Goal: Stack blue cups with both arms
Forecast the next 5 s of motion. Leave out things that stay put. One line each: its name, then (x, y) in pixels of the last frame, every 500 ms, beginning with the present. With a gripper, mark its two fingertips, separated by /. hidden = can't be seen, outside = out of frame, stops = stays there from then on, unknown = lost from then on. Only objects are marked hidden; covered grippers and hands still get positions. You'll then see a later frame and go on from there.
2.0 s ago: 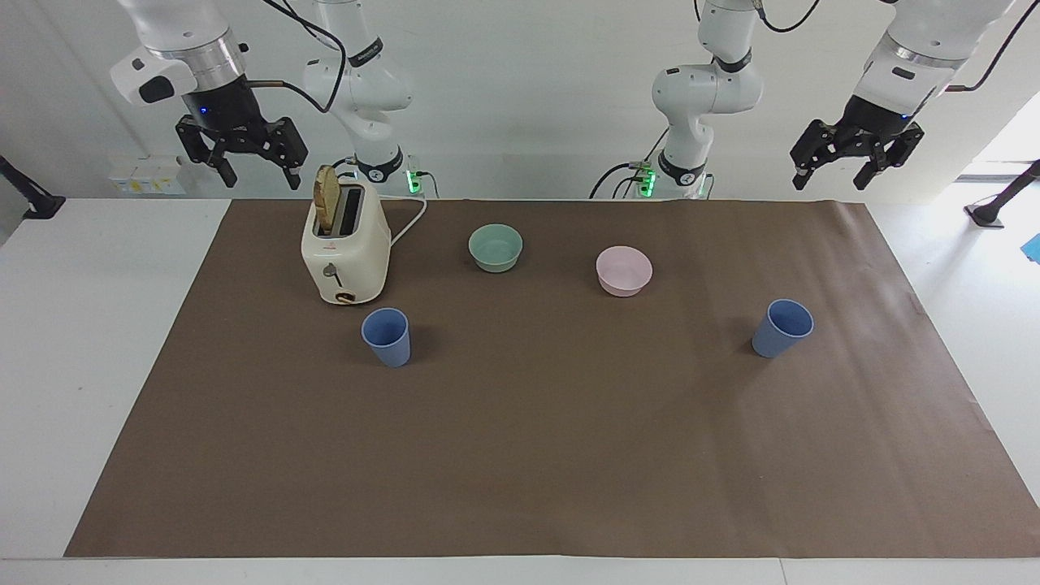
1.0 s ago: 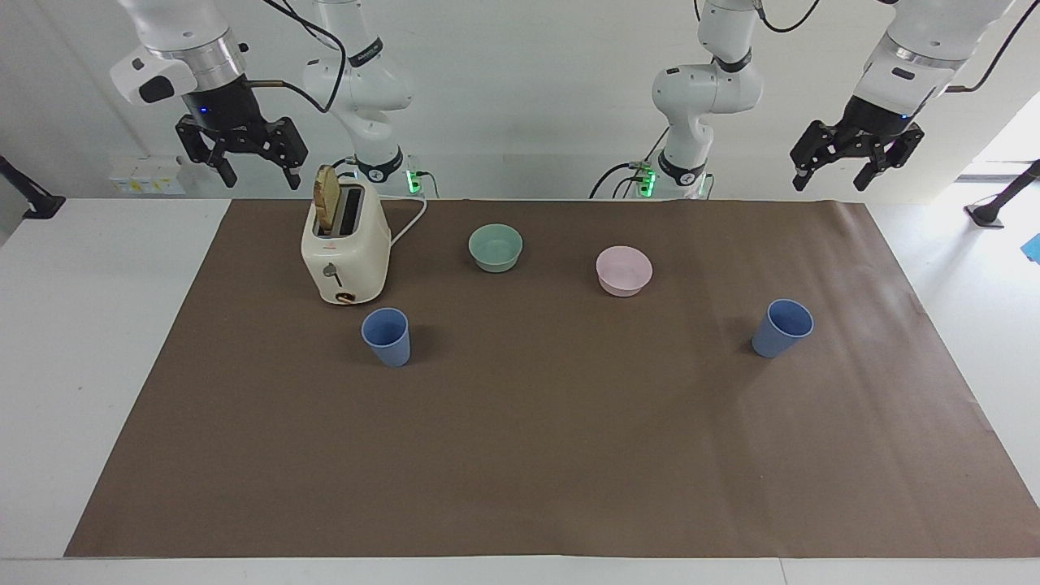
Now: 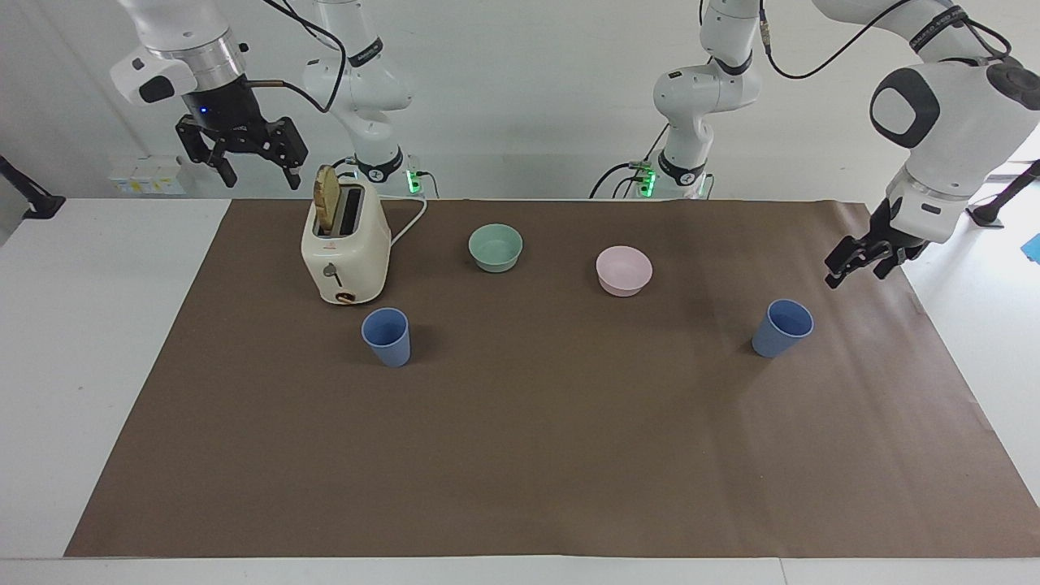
blue cup: (782, 328) (782, 328) (782, 328) (783, 331) (761, 331) (667, 328) (575, 332) (554, 333) stops
robot's left gripper: (829, 291)/(873, 282) (794, 320)/(835, 312) (796, 328)/(821, 323) (812, 330)/(814, 330) (793, 319)/(795, 319) (666, 316)/(669, 316) (588, 334)/(591, 334) (571, 327)/(573, 327) (569, 333)/(583, 332) (603, 337)/(646, 329) (698, 297)/(746, 291)
robot's right gripper: (235, 183)/(294, 186) (235, 183)/(294, 186) (234, 183)/(294, 186) (234, 183)/(293, 186) (234, 183)/(293, 186) (234, 183)/(293, 186) (238, 186)/(297, 188) (254, 224)/(311, 226) (301, 285)/(353, 284) (325, 313)/(374, 313) (329, 323)/(377, 323)

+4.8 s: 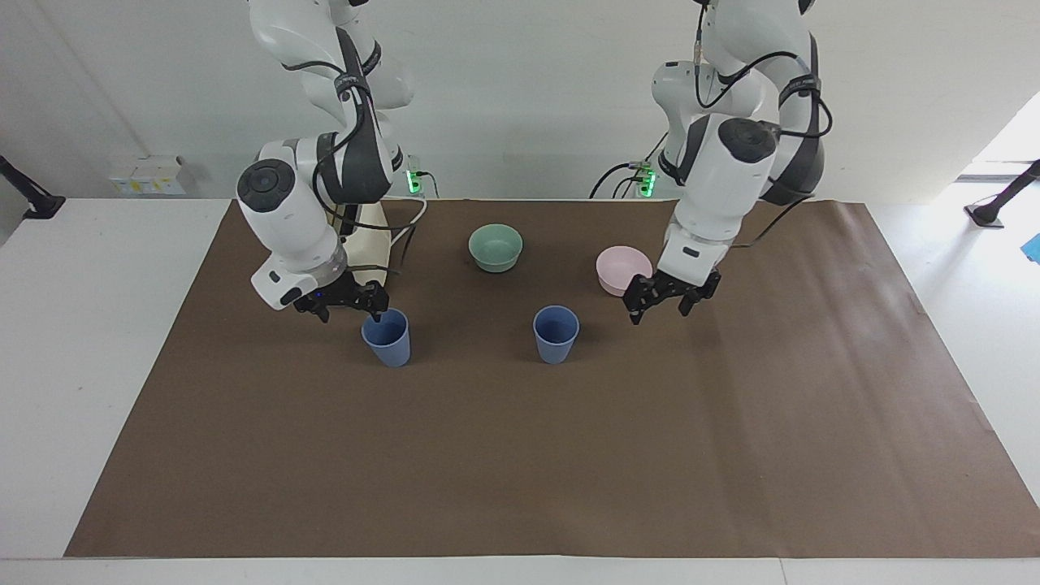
blue cup: (387, 336) (387, 336) (387, 336) (391, 335) (412, 320) (445, 308) (520, 288) (551, 290) (556, 300) (557, 307) (558, 314)
robot's left gripper: (664, 310)/(710, 302) (748, 288)/(797, 285) (799, 252)/(852, 254) (812, 201)/(870, 204) (813, 184)/(872, 187) (825, 168)/(884, 170) (827, 168)/(885, 169) (826, 167)/(884, 168) (816, 173)/(876, 175) stops
robot's right gripper: (328, 320)/(376, 320) (334, 335)/(381, 335) (355, 340)/(375, 339) (371, 338)/(373, 338) (387, 316)/(390, 316) (446, 297)/(449, 298) (495, 284)/(498, 284) (529, 281)/(531, 281) (532, 302)/(535, 302) stops

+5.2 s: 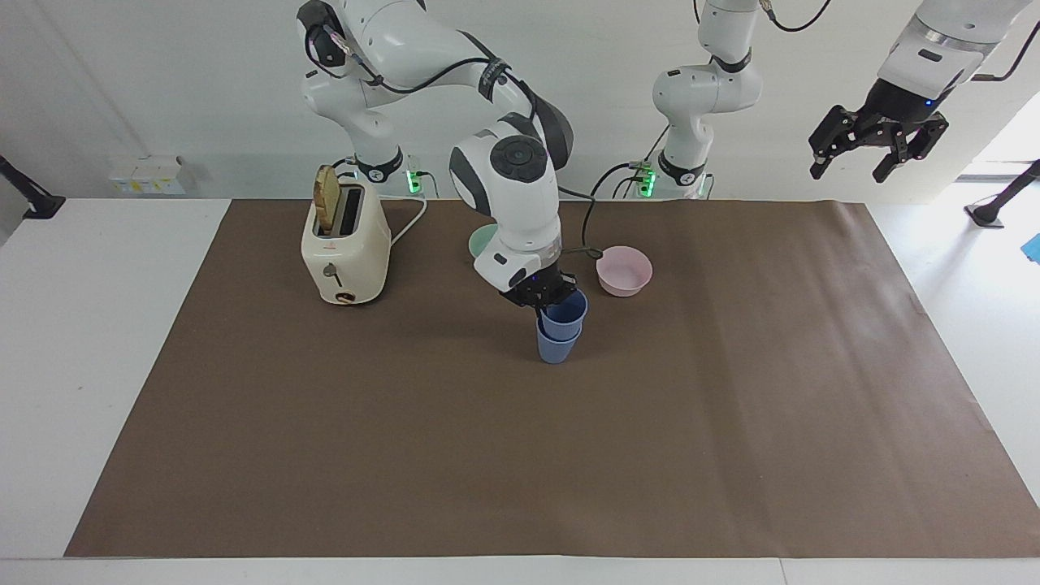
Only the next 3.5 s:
robot's right gripper: (539, 314)/(542, 314) (521, 316)/(555, 315) (471, 305)/(523, 304) (353, 273)/(411, 271) (276, 226)/(341, 227) (275, 198)/(336, 200) (266, 179)/(327, 182) (240, 181)/(301, 184)

